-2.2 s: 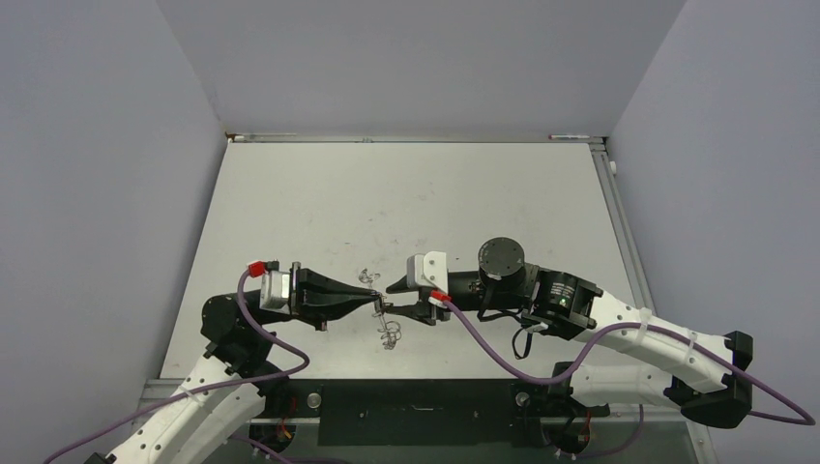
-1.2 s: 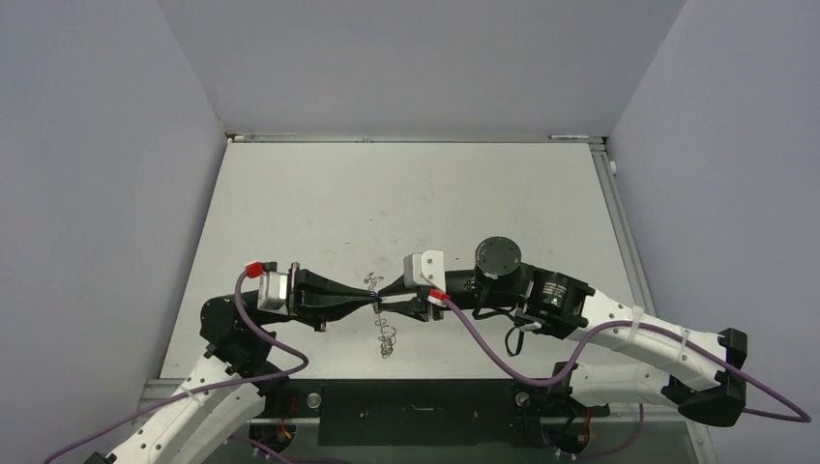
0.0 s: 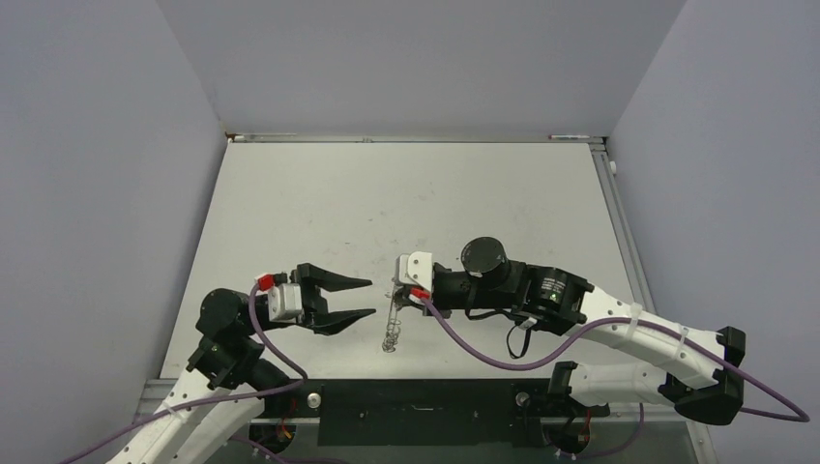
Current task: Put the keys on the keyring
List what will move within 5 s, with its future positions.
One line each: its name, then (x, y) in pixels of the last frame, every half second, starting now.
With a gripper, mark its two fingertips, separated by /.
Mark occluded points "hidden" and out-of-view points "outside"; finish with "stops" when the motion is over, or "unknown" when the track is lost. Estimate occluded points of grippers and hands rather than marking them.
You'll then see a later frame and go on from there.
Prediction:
robot's left gripper: (372, 283)/(375, 307) (393, 294)/(394, 312) (392, 296)/(393, 310) (394, 300)/(395, 310) (397, 306)/(397, 309) (386, 300)/(386, 303) stops
robot's right gripper: (395, 298)/(396, 293) (402, 306)/(402, 301) (401, 310)/(401, 305) (400, 313)/(400, 308) (399, 312)/(399, 307) (395, 317)/(394, 291) (396, 304)/(396, 289) (393, 307)/(393, 294) (392, 310)/(391, 296) stops

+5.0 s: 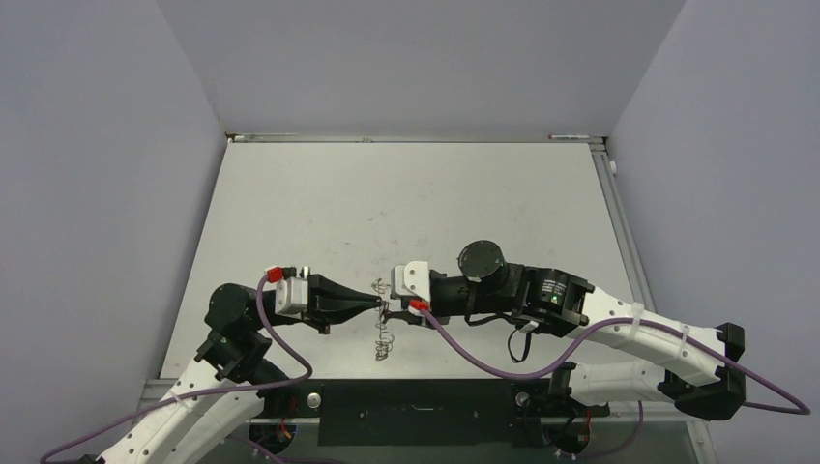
metal keyring holder with rings and keys: (382, 318) (382, 318) (382, 317) (378, 313) (375, 313) (374, 314) (373, 314) (372, 313) (376, 309) (393, 305) (409, 314)
robot's left gripper: (381, 297)/(381, 301) (381, 297)/(381, 301) (380, 295)/(380, 299) (376, 291)/(377, 294) (376, 291)/(376, 295) (375, 291)/(375, 294) (373, 291)/(374, 295) (373, 291)/(373, 294) (370, 274)/(374, 304) (359, 259)/(372, 294) (370, 270)/(378, 296)
robot's right gripper: (390, 314)/(390, 297) (387, 305)/(387, 300) (386, 304)/(386, 299) (381, 308)/(381, 293) (388, 301)/(389, 279) (376, 303)/(377, 285) (373, 301)/(374, 287) (372, 298)/(372, 291) (374, 294)/(375, 289) (403, 291)/(404, 286) (418, 293)/(419, 289)

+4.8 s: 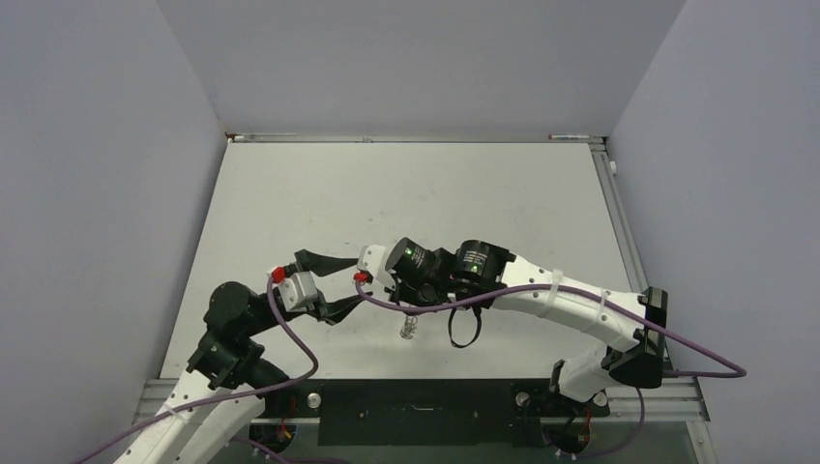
metal keyring holder with rings and keys: (410, 308) (407, 323) (407, 327) (406, 332) (406, 333) (407, 332) (407, 331) (405, 332) (405, 333) (399, 331) (396, 324)
robot's left gripper: (361, 261)/(372, 290) (382, 282)/(385, 302) (392, 294)/(392, 306) (397, 306)/(397, 316) (398, 302)/(398, 317) (397, 303)/(397, 316) (399, 303)/(399, 314) (400, 307)/(400, 313) (401, 304)/(400, 317) (400, 301)/(400, 317) (399, 305)/(399, 309)
robot's right gripper: (419, 294)/(420, 289) (411, 304)/(412, 300) (404, 321)/(405, 316) (404, 324)/(404, 319) (405, 323)/(405, 319) (407, 320)/(407, 315) (408, 319)/(408, 314) (408, 319)/(408, 314) (406, 318)/(407, 313) (404, 317)/(404, 312) (401, 311)/(402, 306)

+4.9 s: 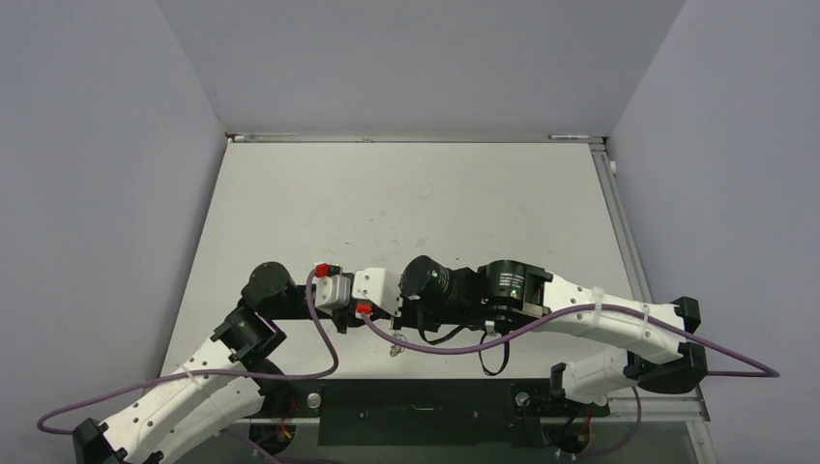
metal keyring holder with rings and keys: (396, 324) (397, 324) (398, 324) (399, 325) (399, 327) (393, 319) (387, 314) stops
robot's left gripper: (399, 305)/(399, 310) (396, 298)/(397, 314) (393, 298)/(393, 314) (394, 301)/(395, 307) (395, 303)/(395, 306) (388, 295)/(389, 298) (380, 292)/(380, 296) stops
robot's right gripper: (401, 311)/(402, 306) (397, 309)/(398, 304) (396, 310)/(396, 305) (397, 310)/(397, 305) (399, 310)/(399, 305) (405, 305)/(413, 274) (404, 301)/(409, 277) (392, 300)/(395, 281) (382, 291)/(384, 277) (382, 298)/(383, 284) (383, 300)/(383, 287)

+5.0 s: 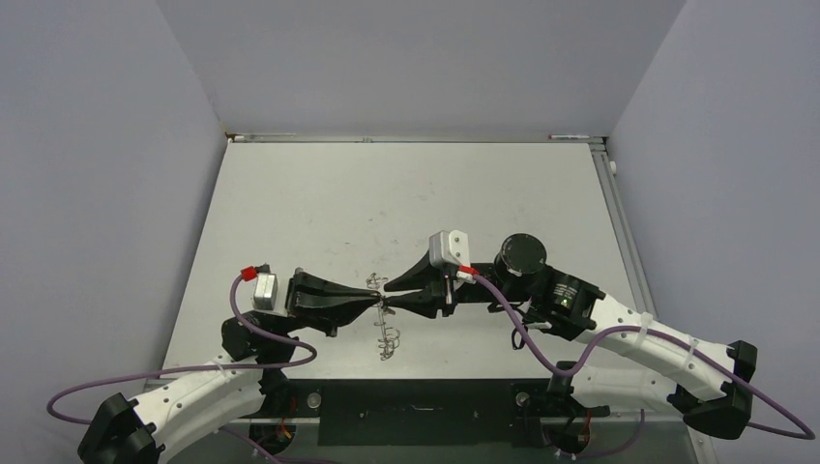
robot's left gripper: (379, 292)/(379, 295) (381, 290)/(381, 294) (382, 289)/(383, 292) (382, 282)/(382, 285) (384, 279)/(384, 282) (381, 279)/(381, 283) (381, 279)/(382, 282) (383, 278)/(383, 281) (382, 276)/(383, 282) (364, 265)/(370, 290) (374, 269)/(380, 290)
robot's right gripper: (383, 300)/(383, 287) (382, 302)/(382, 289) (384, 303)/(385, 283) (392, 307)/(392, 280) (382, 296)/(383, 274) (387, 283)/(388, 268) (388, 287)/(388, 273) (384, 289)/(384, 280) (384, 286)/(384, 281) (393, 291)/(393, 287) (397, 299)/(397, 294)

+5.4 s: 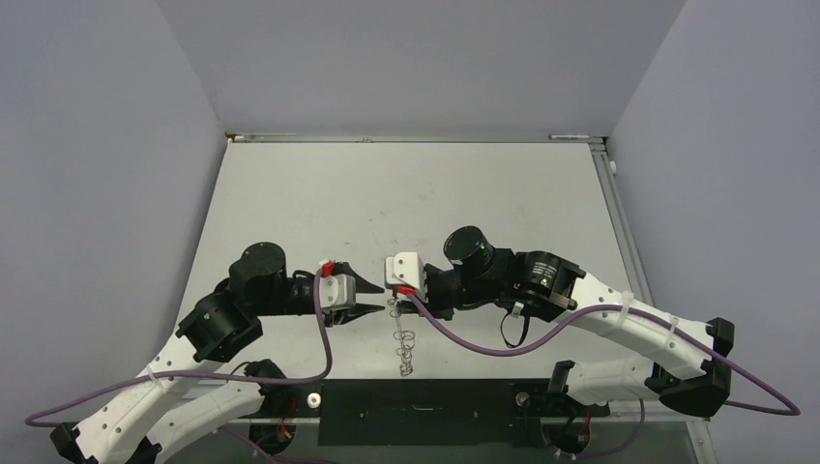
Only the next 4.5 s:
metal keyring holder with rings and keys: (401, 331) (401, 320) (400, 322) (405, 330) (398, 319) (389, 299) (386, 301) (383, 302) (379, 306) (375, 309)
robot's left gripper: (384, 292)/(385, 306) (390, 292)/(390, 305) (394, 293)/(394, 306) (394, 298)/(394, 311) (397, 303)/(397, 306) (388, 287)/(388, 290) (379, 290)/(379, 293) (374, 292)/(374, 296) stops
robot's right gripper: (401, 308)/(400, 304) (400, 311)/(399, 306) (401, 312)/(401, 307) (400, 311)/(400, 306) (401, 311)/(400, 305) (414, 296)/(416, 270) (397, 300)/(398, 278) (389, 310)/(390, 288) (386, 320)/(385, 295) (379, 314)/(379, 290)

